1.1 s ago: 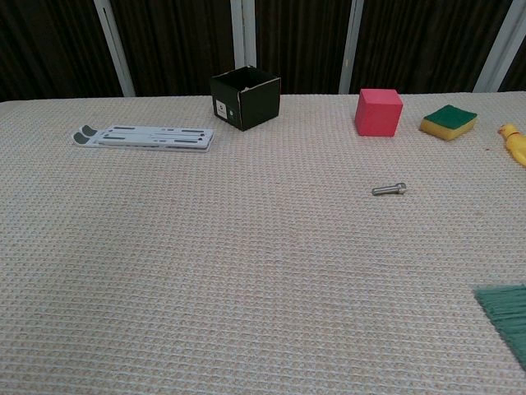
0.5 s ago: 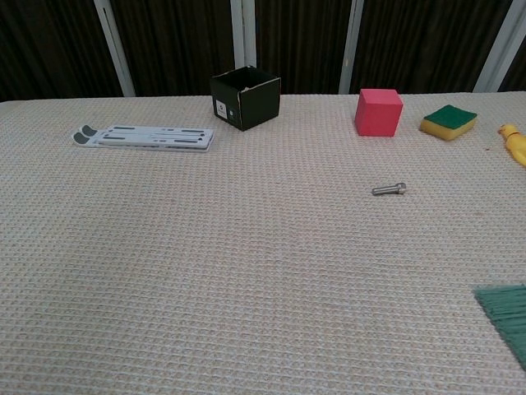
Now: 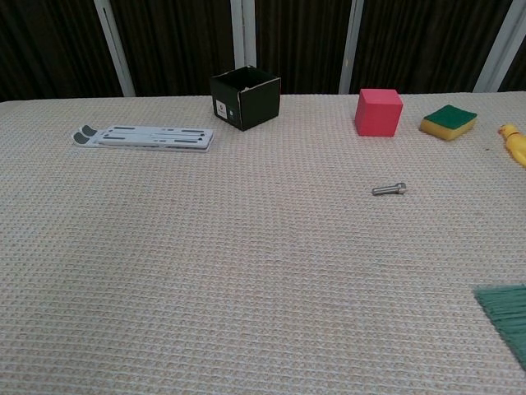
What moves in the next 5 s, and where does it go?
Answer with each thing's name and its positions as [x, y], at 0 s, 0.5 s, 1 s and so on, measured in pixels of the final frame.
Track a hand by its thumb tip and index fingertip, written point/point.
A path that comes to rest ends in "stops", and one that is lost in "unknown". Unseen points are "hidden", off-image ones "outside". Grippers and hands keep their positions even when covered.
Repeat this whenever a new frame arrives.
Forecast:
robot hand: outside outside [443, 154]/[419, 119] [408, 169]/[399, 152] [402, 183]/[396, 169] [391, 190]/[388, 177] [387, 195]/[383, 182] [383, 199]/[380, 188] [380, 197]/[380, 188] [375, 197]/[377, 188] [373, 193]/[374, 183]

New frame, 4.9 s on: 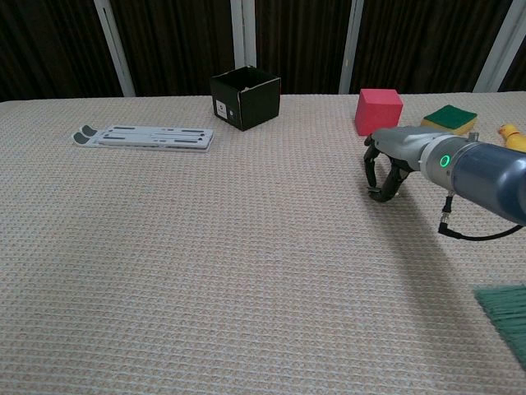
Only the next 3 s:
robot hand: [372, 195]/[373, 185] [377, 183]/[378, 173] [383, 179]/[383, 171] [386, 179]/[387, 171] [387, 181]/[387, 172] [390, 178]/[389, 170] [395, 206]/[372, 155]

